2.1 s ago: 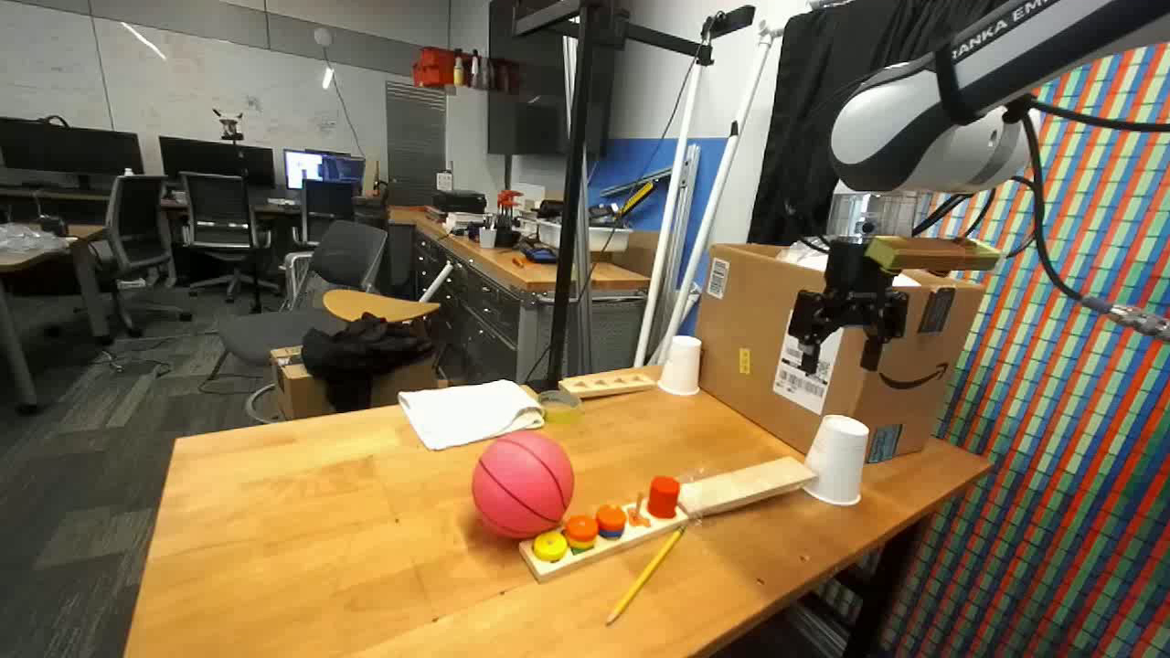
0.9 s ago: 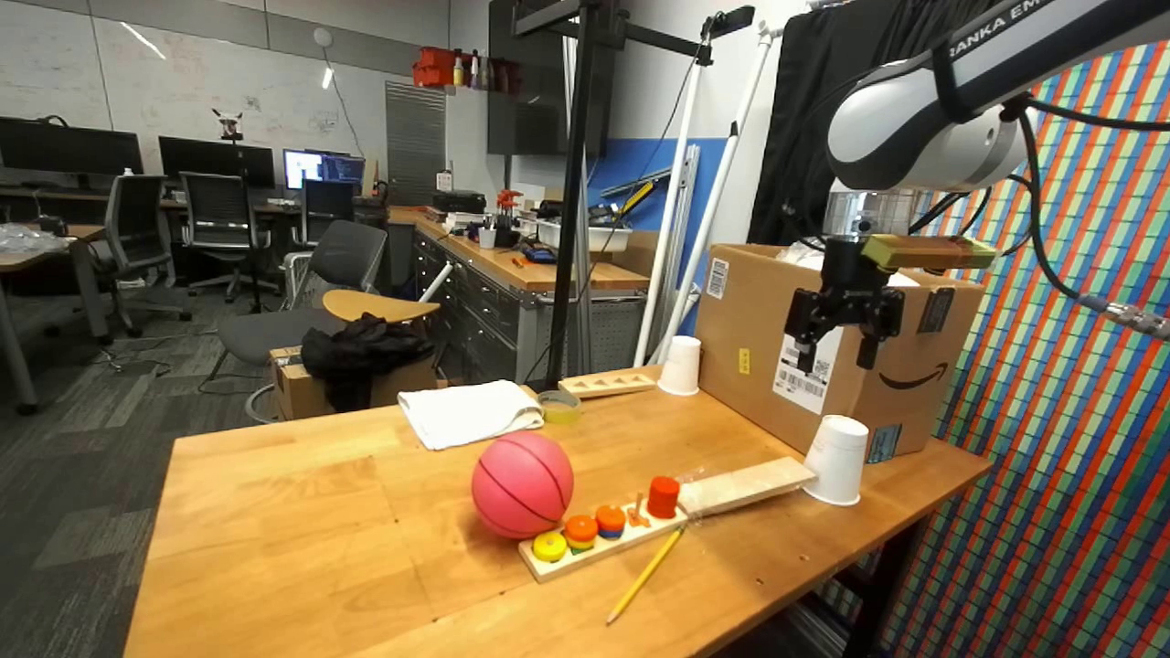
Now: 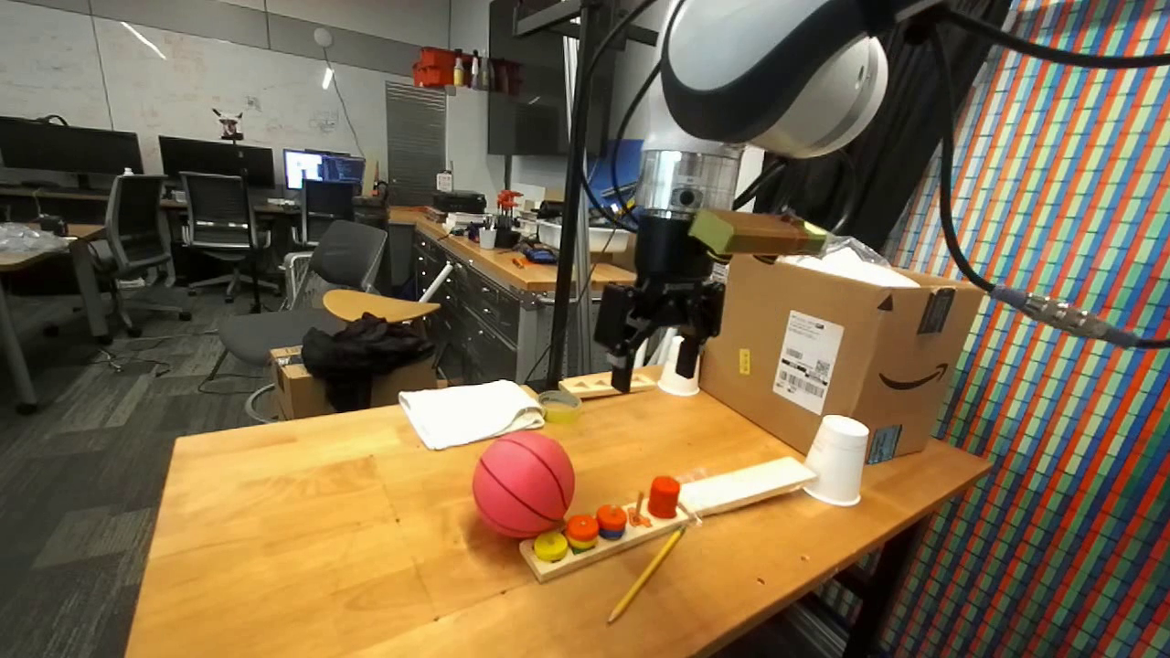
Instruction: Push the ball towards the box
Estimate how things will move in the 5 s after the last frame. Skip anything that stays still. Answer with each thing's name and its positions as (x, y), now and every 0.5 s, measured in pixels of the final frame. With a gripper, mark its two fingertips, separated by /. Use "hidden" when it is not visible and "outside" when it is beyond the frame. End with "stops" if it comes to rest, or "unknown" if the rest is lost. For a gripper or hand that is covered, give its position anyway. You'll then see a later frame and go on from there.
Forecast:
pink mini basketball: (523, 484) (523, 484) (523, 484) (523, 484) (523, 484) (523, 484) (524, 484) (564, 469) (630, 442) (718, 433) (759, 424)
gripper: (684, 374)/(625, 388) (567, 410)/(500, 435) (478, 442)/(424, 481) (445, 462)/(384, 494) (447, 464)/(374, 486) (474, 467)/(402, 482) (476, 487)/(405, 495) (547, 447)/(491, 445) (689, 335)/(650, 345) (669, 312)/(633, 331) (644, 372)/(610, 402)

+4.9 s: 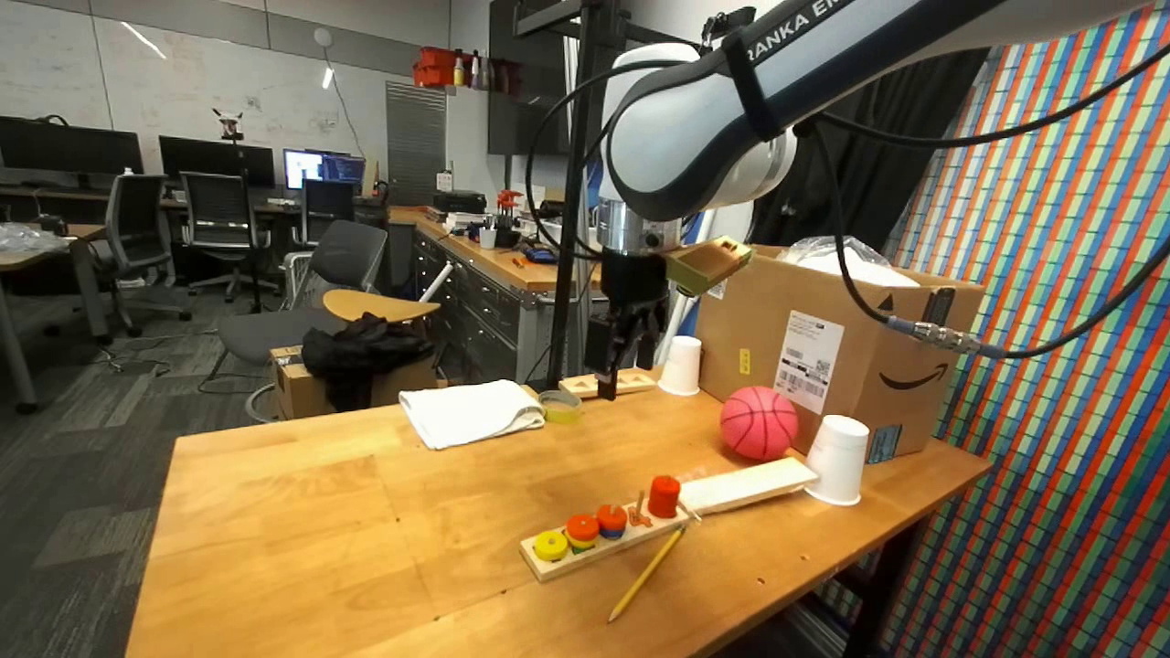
pink mini basketball: (759, 424) (760, 421) (722, 426) (669, 436) (636, 437) (661, 423) (706, 415) (732, 419) (708, 428) (697, 431) (731, 416)
gripper: (643, 367)/(608, 395) (654, 395)/(622, 427) (672, 407)/(641, 440) (663, 424)/(626, 448) (612, 441)/(570, 448) (578, 431)/(540, 436) (590, 426)/(554, 437) (604, 440)/(567, 454) (629, 446)/(592, 462) (657, 438)/(621, 458) (724, 329)/(688, 348)

